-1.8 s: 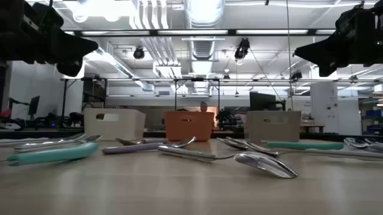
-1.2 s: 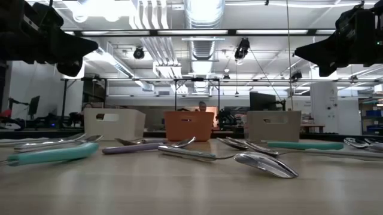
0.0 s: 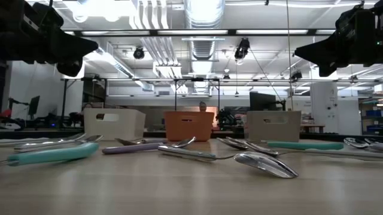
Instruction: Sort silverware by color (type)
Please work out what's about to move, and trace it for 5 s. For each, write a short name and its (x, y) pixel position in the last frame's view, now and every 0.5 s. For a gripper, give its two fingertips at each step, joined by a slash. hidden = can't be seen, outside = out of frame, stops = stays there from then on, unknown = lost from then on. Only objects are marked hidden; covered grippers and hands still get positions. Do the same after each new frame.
robot's left gripper: (96, 46)/(96, 46) (96, 46)/(96, 46) (96, 46)/(96, 46) (96, 46)/(96, 46) (96, 40)/(96, 40) (95, 24)/(95, 24) (88, 2)/(88, 2) (92, 6)/(92, 6) (92, 7)/(92, 7) outside outside
robot's right gripper: (293, 61)/(293, 62) (293, 61)/(293, 62) (293, 61)/(293, 62) (293, 61)/(293, 62) (293, 61)/(293, 62) (290, 51)/(290, 53) (280, 42)/(279, 44) (264, 45)/(264, 46) (241, 35)/(242, 37) (245, 58)/(245, 59) (249, 92)/(249, 93)

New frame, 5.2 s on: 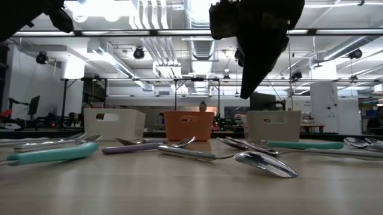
teal-handled spoon: (284, 145) (284, 145) (284, 145) (284, 145) (284, 145) (284, 145) (283, 145) (282, 145) (274, 136) (235, 92) (205, 66)
robot's right gripper: (242, 93)/(241, 94) (225, 86)/(226, 87) (196, 81)/(197, 82) (179, 68)/(180, 70) (206, 84)/(206, 85) (266, 116)/(263, 116) (282, 151)/(279, 148) (283, 159)/(282, 157) (276, 150)/(276, 149) (221, 88)/(223, 89) (199, 67)/(201, 68)

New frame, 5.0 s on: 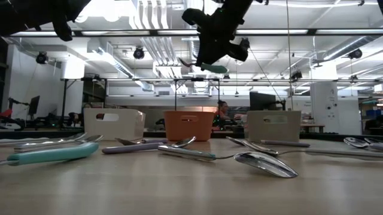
teal-handled spoon: (205, 66) (206, 66) (237, 80) (264, 94) (274, 104) (271, 111) (268, 121) hidden hidden hidden hidden
robot's left gripper: outside outside outside outside outside outside outside outside (100, 7)/(100, 7) (108, 21)/(108, 21) (113, 28)/(113, 28)
robot's right gripper: (199, 67)/(201, 68) (204, 67)/(206, 68) (237, 84)/(238, 85) (261, 100)/(263, 100) (269, 110)/(271, 110) (268, 117)/(270, 116) (263, 124)/(265, 124) (263, 127)/(268, 126) (248, 99)/(252, 99) (228, 61)/(228, 62) (229, 61)/(230, 62)

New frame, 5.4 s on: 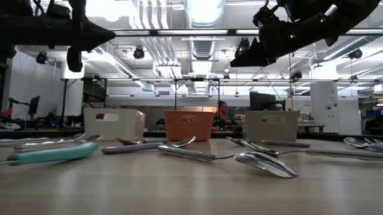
robot's left gripper: (114, 36)/(114, 36) (114, 41)/(114, 41) (115, 43)/(115, 43) (119, 50)/(119, 50) (133, 77)/(133, 77) (122, 100)/(122, 100) (70, 120)/(70, 120) (57, 131)/(64, 132) (57, 149)/(68, 149) (60, 149)/(64, 150) (61, 149)/(61, 150)
robot's right gripper: (229, 63)/(230, 64) (216, 79)/(216, 79) (205, 90)/(205, 89) stops

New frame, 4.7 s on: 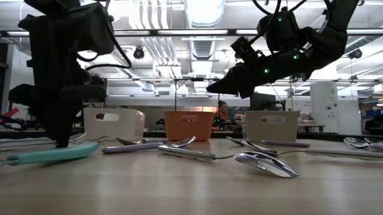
silver spoon: (54, 144) (60, 137) (77, 120) (116, 90) (130, 78) (117, 93) (115, 106) (113, 118) hidden hidden hidden
robot's left gripper: (60, 150)/(61, 150) (64, 146)/(64, 146) (85, 121)/(85, 121) (124, 90)/(124, 90) (133, 73)/(133, 73) (119, 97)/(119, 97) (113, 117)/(113, 117) (113, 122)/(114, 122) (119, 112)/(121, 112) (147, 70)/(149, 68) (150, 44)/(151, 42)
robot's right gripper: (205, 89)/(206, 88) (205, 89)/(206, 88) (205, 89)/(206, 88) (205, 89)/(206, 88) (205, 89)/(206, 88) (206, 90)/(206, 89) (206, 91)/(207, 90) (207, 92)/(207, 91) (207, 92)/(207, 92) (204, 92)/(205, 93) (222, 109)/(223, 110)

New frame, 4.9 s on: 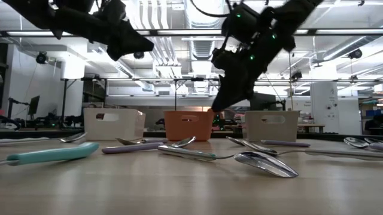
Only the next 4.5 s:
robot's left gripper: (151, 47)/(152, 45) (151, 30)/(152, 27) (151, 34)/(151, 32) (149, 31)/(150, 29) (145, 36)/(146, 34) (138, 39)/(138, 38) (138, 40)/(139, 40) (139, 43)/(140, 43) stops
robot's right gripper: (213, 109)/(215, 110) (258, 111)/(260, 111) (266, 118)/(270, 119) (269, 135)/(274, 135) (287, 117)/(289, 117) (277, 91)/(278, 93) (271, 121)/(272, 121) (261, 143)/(261, 141) (264, 154)/(264, 154) (224, 108)/(224, 108)

